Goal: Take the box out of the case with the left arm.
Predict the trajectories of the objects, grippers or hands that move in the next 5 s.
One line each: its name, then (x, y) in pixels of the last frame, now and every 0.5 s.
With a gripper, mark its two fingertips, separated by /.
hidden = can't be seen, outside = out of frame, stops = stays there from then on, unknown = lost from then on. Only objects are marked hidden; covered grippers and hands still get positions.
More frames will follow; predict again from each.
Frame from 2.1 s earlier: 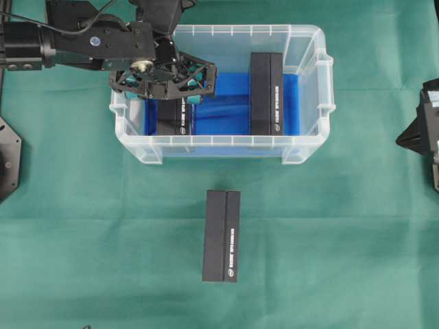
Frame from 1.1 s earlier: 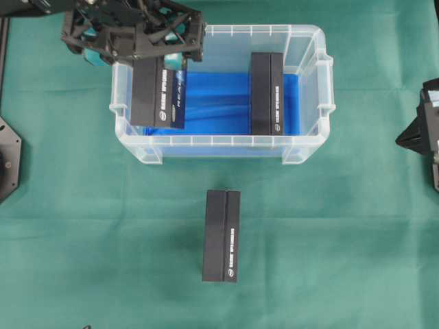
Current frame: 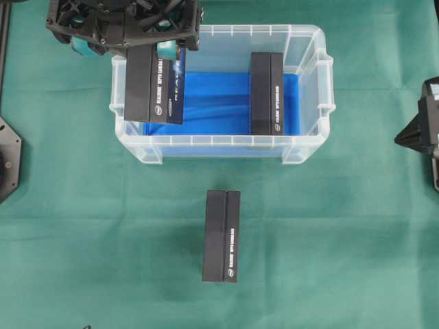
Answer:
black camera box: (155, 71) (150, 128) (146, 186) (134, 249) (135, 250) (136, 242) (136, 234) (152, 237) (152, 242) (157, 235) (156, 235)
left gripper: (120, 50)/(167, 53) (117, 117)/(163, 120) (115, 184)/(160, 187) (104, 257)/(151, 261) (106, 262)/(150, 266) (113, 250)/(153, 253) (115, 241)/(152, 244) (130, 243)/(167, 246) (130, 247)/(168, 251) (122, 247)/(173, 253) (113, 245)/(165, 250)

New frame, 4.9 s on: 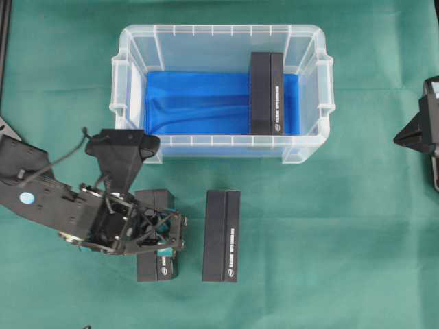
left gripper: (119, 247)/(170, 252) (81, 233)/(139, 239) (46, 235)/(99, 241) (0, 210)/(37, 214) (0, 142)/(21, 145) (0, 82)/(17, 86) (0, 79)/(20, 84) (1, 77)/(42, 81) (30, 74)/(97, 79) (89, 71)/(172, 78) (156, 74)/(242, 81)

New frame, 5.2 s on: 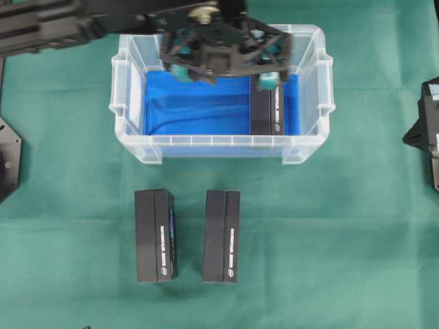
left gripper: (182, 75)/(269, 82) (222, 80)/(305, 91) (227, 78)/(310, 90) (226, 79)/(309, 91) (224, 82)/(306, 93) (224, 85)/(302, 95) (224, 88)/(298, 95) (223, 92)/(296, 97) (224, 93)/(295, 99) (222, 99)/(289, 104) (226, 102)/(283, 105)

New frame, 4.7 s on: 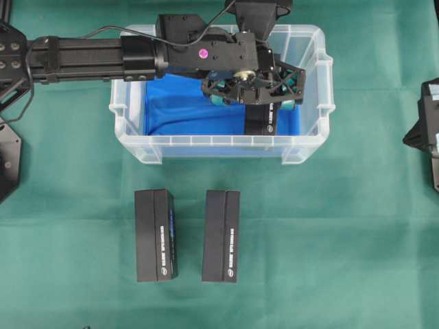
black camera box: (261, 97) (259, 98) (257, 99) (259, 92) (264, 86) (269, 80) (268, 80) (268, 80) (269, 94) (262, 150) (256, 199)
left gripper: (221, 101)/(287, 106) (230, 102)/(280, 105) (232, 104)/(279, 107) (231, 92)/(283, 94) (232, 78)/(289, 79) (233, 64)/(294, 64) (233, 64)/(293, 64) (233, 64)/(293, 64) (233, 79)/(296, 80) (225, 151)/(292, 157) (220, 211)/(287, 217)

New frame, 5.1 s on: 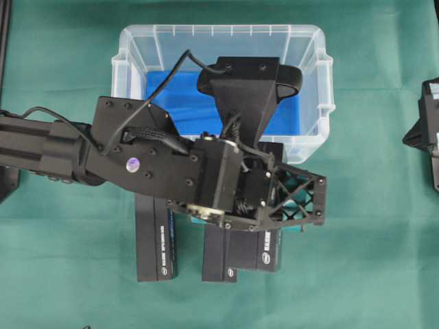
black camera box: (255, 207) (261, 197) (269, 206) (255, 230) (264, 231) (263, 232) (261, 236) (268, 236) stops
left gripper: (219, 220)/(287, 227) (226, 212)/(292, 218) (235, 219)/(296, 224) (228, 243)/(280, 247) (236, 244)/(289, 247) (235, 244)/(288, 247) (230, 248)/(286, 252) (221, 249)/(293, 254) (224, 242)/(308, 250) (184, 243)/(267, 251) (118, 248)/(191, 254)

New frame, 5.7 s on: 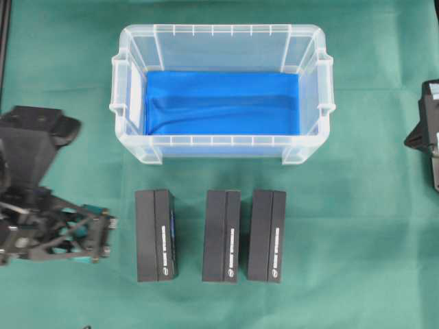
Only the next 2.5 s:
left gripper: (26, 255)/(85, 259) (0, 235)/(44, 238) (0, 182)/(38, 186) (0, 150)/(35, 154) (0, 119)/(32, 122) (0, 94)/(30, 98)

